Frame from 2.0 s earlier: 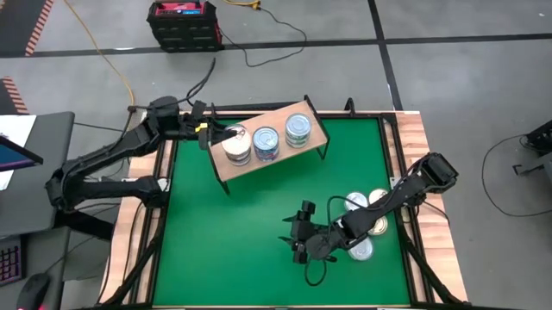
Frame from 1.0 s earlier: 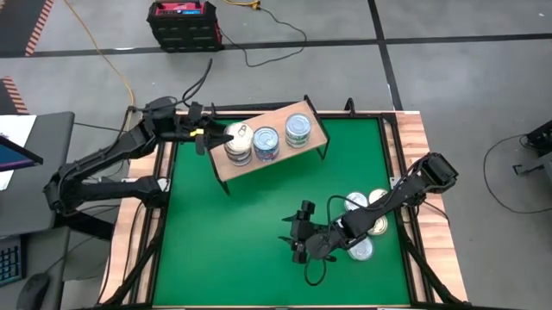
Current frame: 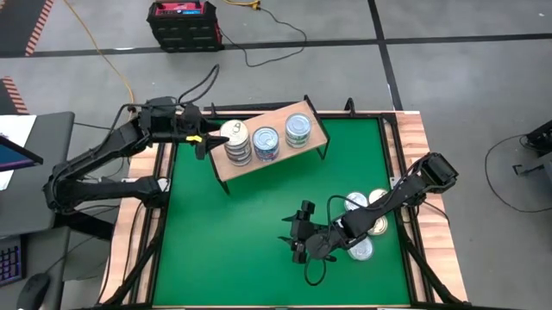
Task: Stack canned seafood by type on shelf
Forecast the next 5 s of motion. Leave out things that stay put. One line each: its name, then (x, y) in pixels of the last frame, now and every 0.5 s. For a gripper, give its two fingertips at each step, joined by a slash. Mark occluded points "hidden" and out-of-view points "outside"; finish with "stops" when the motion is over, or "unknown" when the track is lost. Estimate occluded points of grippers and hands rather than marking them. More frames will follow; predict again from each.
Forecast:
silver can with blue label: (348, 225) (348, 225) (348, 225) hidden hidden (320, 229) (313, 232) (309, 232) (262, 232) stops
robot's left gripper: (225, 127)/(229, 138) (220, 148)/(220, 168) (221, 190)/(220, 210) (229, 214)/(227, 233) (242, 224)/(239, 242) (245, 227)/(242, 246) (253, 236)/(251, 254) (255, 233)/(253, 251) (254, 234)/(251, 251) (251, 230)/(249, 248) (242, 218)/(243, 235)
robot's right gripper: (279, 236)/(282, 220) (282, 235)/(286, 218) (295, 232)/(299, 216) (328, 225)/(335, 212) (343, 227)/(351, 214) (290, 230)/(295, 215) (328, 232)/(333, 217) (321, 232)/(327, 218) (294, 239)/(296, 224) (278, 243)/(281, 228) (273, 242)/(275, 227)

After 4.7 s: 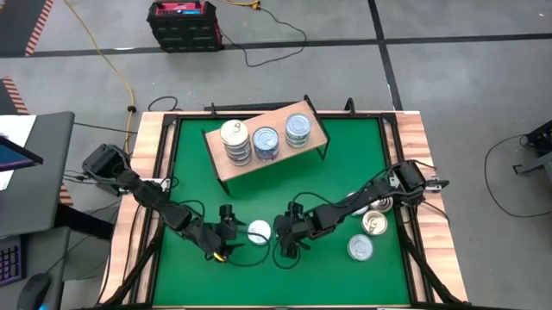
silver can with blue label: (259, 232) (259, 233) (260, 234) (260, 235) (258, 235) (256, 234) (255, 233) (255, 233) (256, 233) (264, 227) (274, 187)
robot's left gripper: (247, 226)/(246, 244) (246, 223)/(246, 240) (254, 227)/(254, 244) (250, 229)/(249, 247) (247, 226)/(247, 243) (250, 227)/(250, 244) (250, 228)/(250, 244) (252, 231)/(251, 248) (254, 227)/(253, 239) (260, 229)/(259, 237) (277, 182)/(277, 192)
robot's right gripper: (277, 241)/(280, 226) (271, 242)/(274, 227) (270, 242)/(272, 227) (269, 241)/(272, 225) (277, 245)/(280, 230) (267, 242)/(270, 227) (251, 231)/(254, 215) (249, 226)/(252, 211) (257, 226)/(260, 211) (289, 224)/(295, 208) (304, 218)/(311, 204)

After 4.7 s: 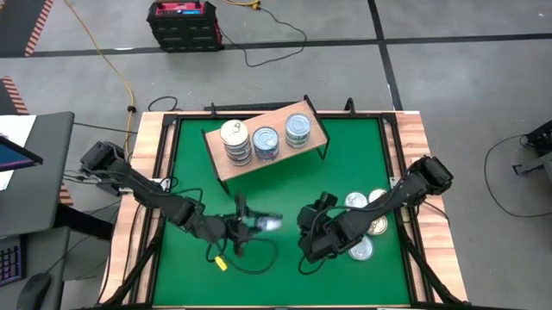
silver can with blue label: (268, 223) (278, 164) (274, 153) (271, 142) (269, 137) stops
robot's left gripper: (268, 216)/(268, 226) (279, 159)/(279, 168) (277, 132)/(278, 141) (272, 134)/(273, 142) (271, 131)/(272, 139) (270, 130)/(270, 137) (268, 131)/(268, 144) (270, 134)/(269, 147) (270, 135)/(269, 148) (270, 139)/(269, 153) (277, 193)/(273, 208)

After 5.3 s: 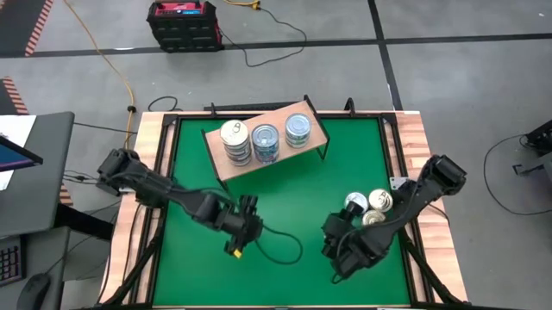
silver can with teal label: (356, 204) (356, 204) hidden (333, 204) (286, 202) (279, 203) (270, 207) (261, 213) (261, 220) (264, 237) (265, 240)
robot's left gripper: (259, 218)/(255, 232) (257, 238)/(252, 252) (253, 232)/(250, 245) (250, 227)/(249, 240) (247, 222)/(247, 236) (247, 207)/(250, 220) (250, 210)/(252, 223) (249, 210)/(250, 223) (249, 217)/(250, 230) (253, 229)/(251, 243) (252, 236)/(250, 249)
robot's right gripper: (322, 226)/(330, 212) (338, 220)/(345, 207) (352, 199)/(359, 186) (336, 215)/(341, 202) (310, 215)/(315, 201) (304, 187)/(312, 176) (278, 214)/(281, 200) (276, 208)/(281, 195) (266, 226)/(268, 212) (264, 238)/(265, 222) (283, 235)/(285, 220)

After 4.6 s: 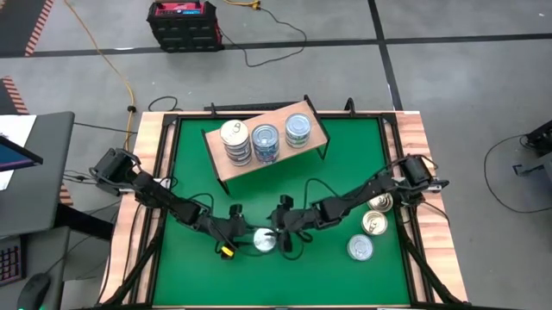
silver can with teal label: (265, 240) (265, 240) (260, 240) (267, 245) (281, 247) (286, 244) (292, 242) (283, 246) (275, 251) hidden (295, 256)
robot's left gripper: (254, 230)/(252, 244) (252, 236)/(251, 249) (251, 233)/(250, 247) (251, 230)/(251, 244) (251, 233)/(250, 247) (263, 236)/(261, 250) (274, 243)/(273, 257) (271, 238)/(271, 252) (272, 241)/(271, 254) (267, 244)/(265, 258) (273, 255)/(269, 269)
robot's right gripper: (265, 235)/(267, 220) (285, 240)/(287, 225) (270, 249)/(270, 234) (251, 243)/(251, 226) (262, 234)/(264, 218) (316, 248)/(319, 232) (301, 254)/(304, 239) (284, 250)/(285, 234) (263, 245)/(264, 228) (278, 243)/(279, 226) (298, 250)/(301, 235)

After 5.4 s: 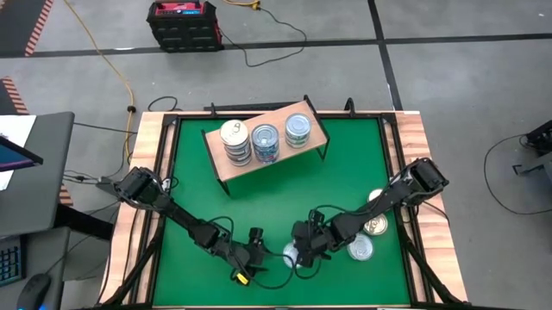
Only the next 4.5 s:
silver can with teal label: (294, 255) (292, 246) (292, 232) (293, 221) (295, 215) (295, 213) hidden hidden hidden hidden
robot's left gripper: (272, 256)/(268, 270) (273, 260)/(269, 275) (274, 251)/(271, 266) (274, 245)/(273, 260) (265, 256)/(262, 269) (239, 238)/(236, 252) (239, 230)/(237, 243) (237, 230)/(236, 243) (236, 234)/(235, 246) (235, 239)/(233, 252)
robot's right gripper: (296, 243)/(299, 233) (296, 232)/(297, 231) (297, 229)/(297, 228) (302, 232)/(303, 229) (299, 239)/(301, 225) (294, 227)/(291, 211) (293, 222)/(284, 209) (298, 219)/(284, 212) (300, 213)/(286, 206) (303, 210)/(292, 202)

